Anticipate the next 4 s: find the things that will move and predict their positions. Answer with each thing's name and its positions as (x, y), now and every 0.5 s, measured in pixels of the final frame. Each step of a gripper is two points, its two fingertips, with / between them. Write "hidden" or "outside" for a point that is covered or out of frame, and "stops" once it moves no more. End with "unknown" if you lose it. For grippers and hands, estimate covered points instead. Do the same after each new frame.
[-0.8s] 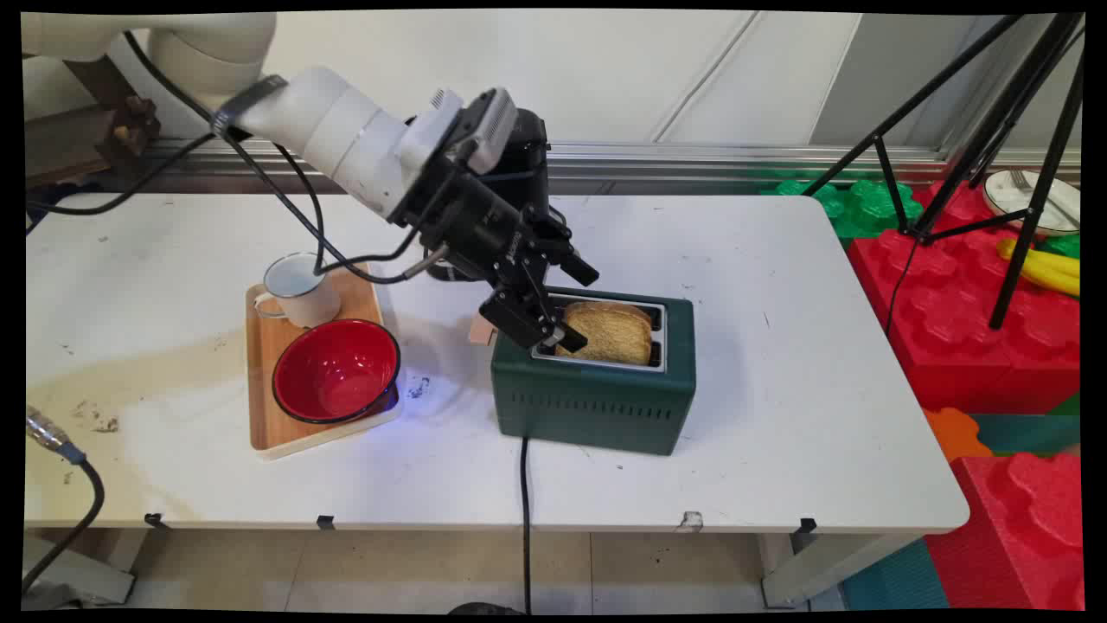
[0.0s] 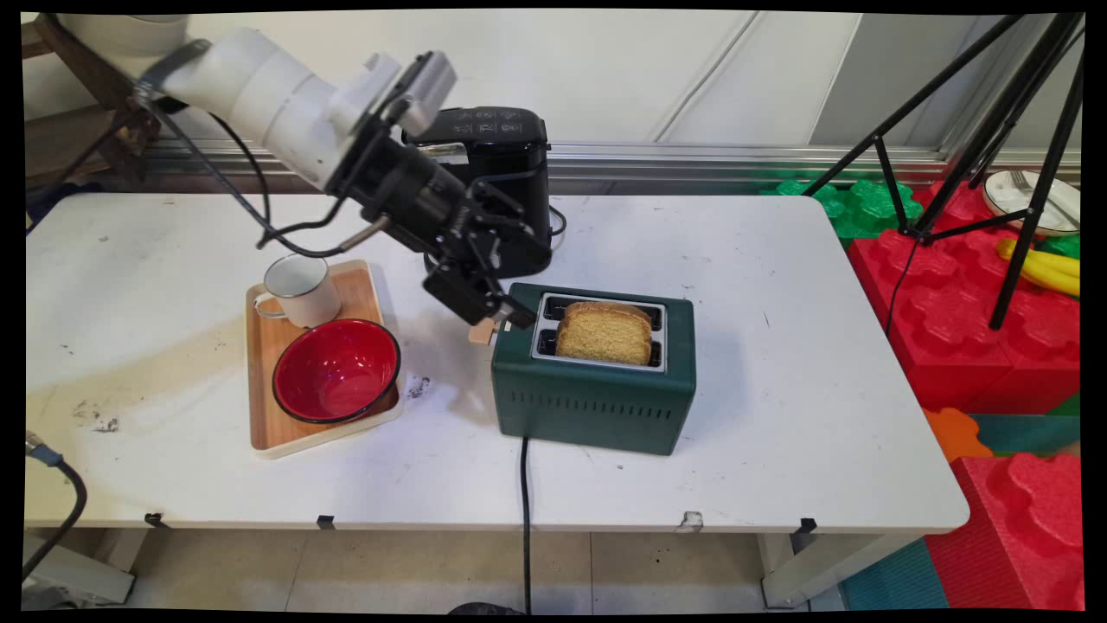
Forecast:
slice of bread: (605, 343) (605, 343) (605, 343) (605, 343) (605, 343) (605, 343) (605, 349) (603, 359) (602, 367)
beige toaster lever: (483, 327) (483, 327) (483, 327) (483, 327) (483, 327) (483, 327) (483, 333) (485, 344) (486, 353)
robot gripper: (529, 320)/(543, 260) (508, 318)/(520, 267) (487, 315)/(497, 275) (467, 314)/(476, 283) (474, 319)/(481, 298) (480, 324)/(486, 313) (486, 331)/(490, 324) (490, 340)/(494, 334) (491, 350)/(495, 343)

